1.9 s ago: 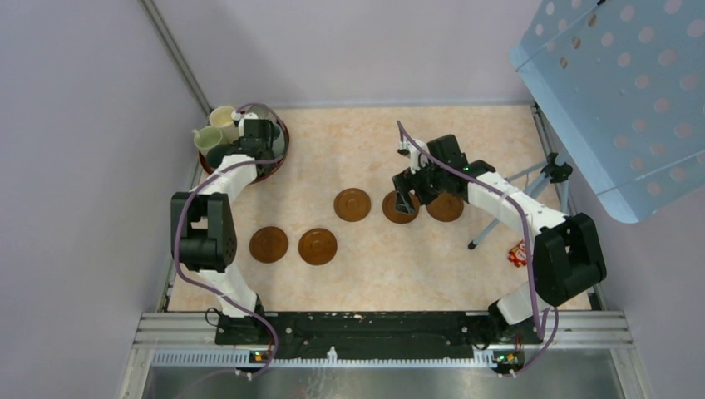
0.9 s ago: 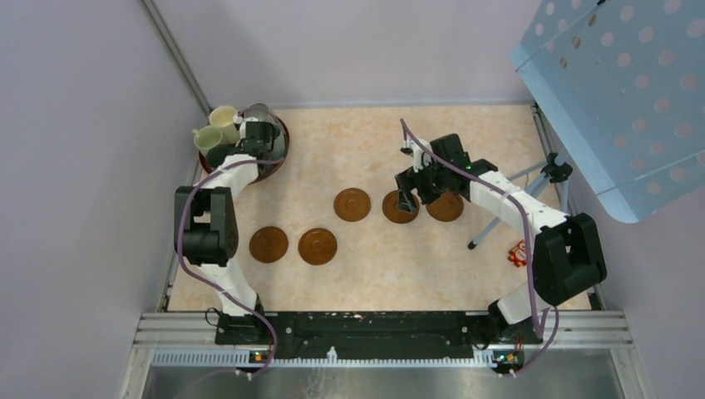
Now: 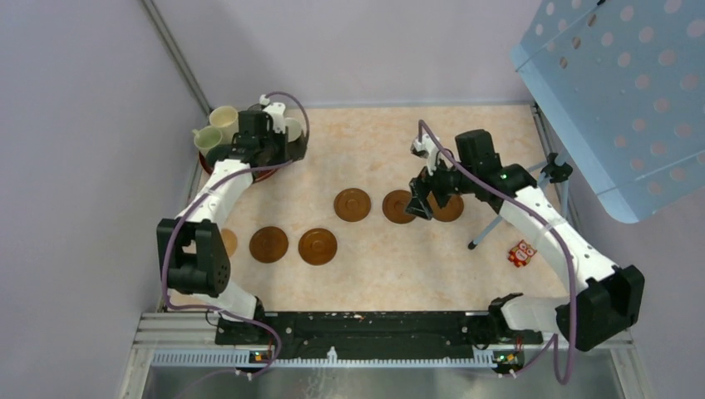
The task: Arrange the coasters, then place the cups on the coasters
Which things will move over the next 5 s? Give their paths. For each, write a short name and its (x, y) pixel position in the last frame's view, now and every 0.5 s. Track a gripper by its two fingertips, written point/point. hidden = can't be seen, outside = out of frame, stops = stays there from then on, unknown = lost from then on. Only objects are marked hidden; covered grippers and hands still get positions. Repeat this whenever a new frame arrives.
black mug with white interior: (291, 138) (384, 161) (433, 184) (446, 189) stops
robot's left gripper: (286, 154)/(290, 154) (370, 170)/(373, 173) (415, 189)/(417, 192) (424, 193)/(427, 196) (428, 196)/(431, 198) (433, 202)/(436, 205) (437, 201)/(440, 204) (437, 200)/(443, 204) (434, 196)/(451, 208) (425, 186)/(449, 203) (369, 151)/(396, 161)
robot's right gripper: (405, 209)/(419, 188) (419, 223)/(426, 193) (429, 249)/(426, 213) (427, 248)/(422, 212) (425, 244)/(420, 209) (426, 248)/(419, 212) (425, 249)/(419, 213) (425, 249)/(419, 214) (425, 249)/(418, 213) (423, 245)/(417, 211) (409, 223)/(406, 192)

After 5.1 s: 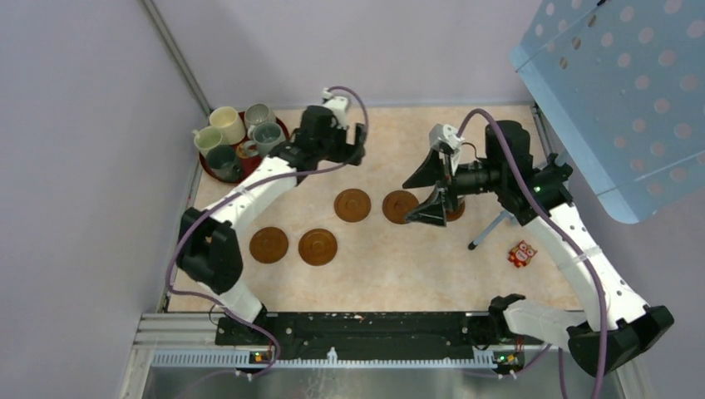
dark green mug: (225, 162) (225, 162) hidden hidden hidden hidden hidden (273, 133) (357, 154) (398, 186) (404, 196)
robot's left gripper: (336, 145)/(364, 151) (251, 144)/(280, 151) (224, 176)/(251, 169) (227, 174)/(246, 167) (229, 174)/(243, 169) (235, 176)/(239, 174) (232, 170)/(235, 169) (276, 147)/(281, 146) (354, 174)/(358, 175) (388, 200)/(392, 201) (394, 208)/(397, 209)
robot's right gripper: (402, 214)/(402, 185) (393, 203)/(401, 179) (394, 205)/(403, 181) (396, 204)/(406, 180) (397, 204)/(407, 179) (397, 203)/(407, 179) (397, 203)/(407, 179) (403, 182)/(420, 162) (418, 153)/(445, 143) (425, 142)/(453, 137) (424, 142)/(453, 137)

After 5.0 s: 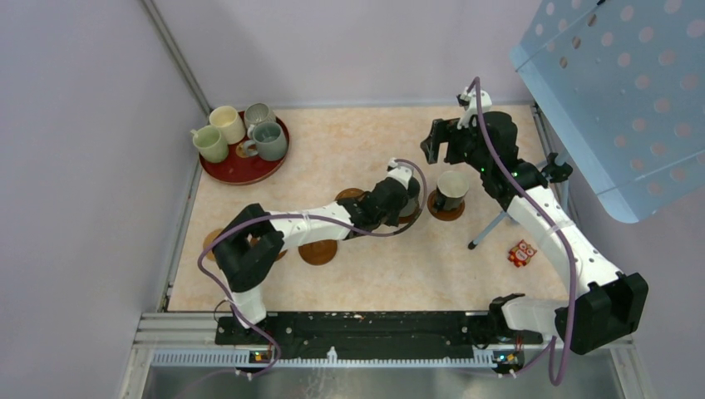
robot's left gripper: (393, 208)/(397, 210) (394, 209)/(398, 211) (394, 209)/(398, 211) (387, 209)/(399, 215) (376, 201)/(403, 216) (326, 161)/(354, 172) (229, 152)/(259, 155) (200, 132)/(227, 132) (194, 123)/(221, 119) (191, 127)/(218, 122) (192, 132)/(217, 125)
robot's right gripper: (424, 142)/(453, 137) (423, 143)/(451, 138) (421, 144)/(449, 138) (420, 145)/(448, 138) (411, 149)/(436, 137) (403, 153)/(425, 140) (399, 169)/(417, 154) (399, 184)/(415, 168) stops

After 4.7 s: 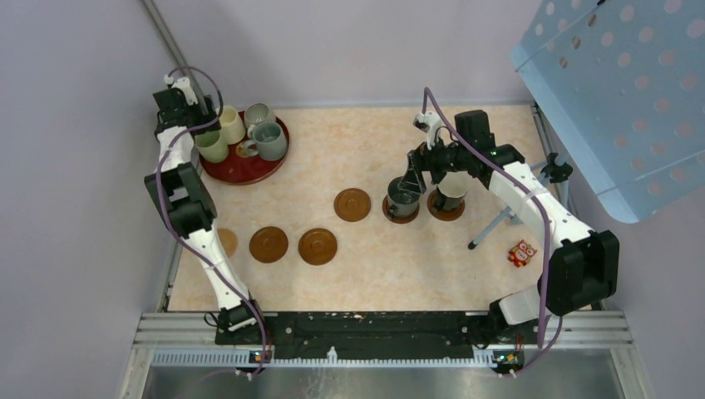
light green mug: (211, 144) (213, 145) (222, 148) (228, 148) stops
robot's left gripper: (192, 128)/(217, 122) (195, 134)/(218, 126) (208, 151)/(228, 140) (226, 157)/(243, 144) (207, 130)/(232, 137) (197, 139)/(216, 154) (195, 140)/(212, 157) (205, 148)/(216, 160) (216, 160)/(226, 169) (218, 161)/(227, 166) (225, 165)/(228, 166)

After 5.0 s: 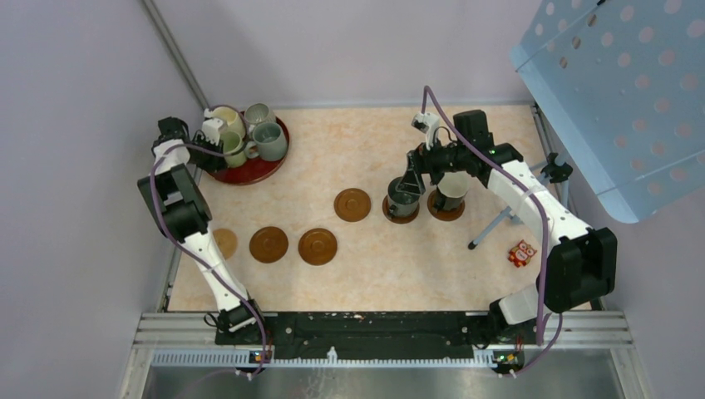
light green mug: (231, 149) (224, 126) (282, 119) (343, 184) (352, 191) stops
robot's left gripper: (225, 165)/(228, 166) (216, 148)/(219, 148) (282, 133)/(285, 134) (334, 202)/(336, 204) (342, 206)/(345, 208) (343, 209)/(345, 211) (343, 209)/(346, 211) (342, 208)/(345, 210) (341, 209)/(343, 211) (335, 210)/(345, 218) (325, 206)/(346, 222)

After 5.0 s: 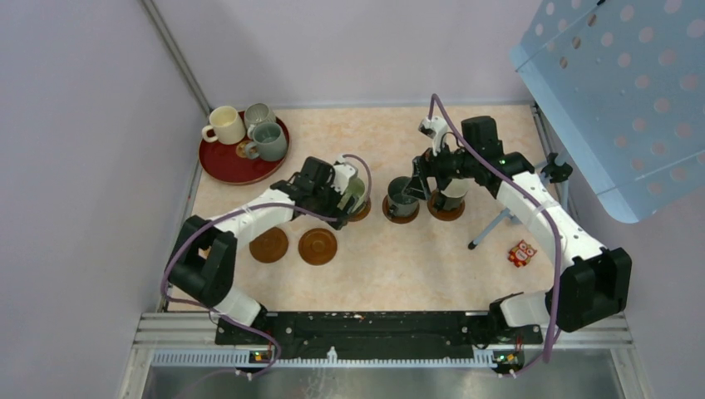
grey-blue mug: (268, 141) (268, 141) (268, 141) (268, 141) (268, 142) (267, 144) (260, 151) (261, 151) (260, 150) (263, 153) (271, 162)
robot's left gripper: (324, 204)/(346, 221) (264, 149)/(289, 159) (228, 140)/(250, 152) (237, 157)/(252, 166) (246, 151)/(255, 158) (248, 157)/(251, 159) (235, 162)/(244, 169) (239, 162)/(249, 170) (246, 164)/(248, 166) (246, 158)/(249, 159) (257, 171)/(260, 173)

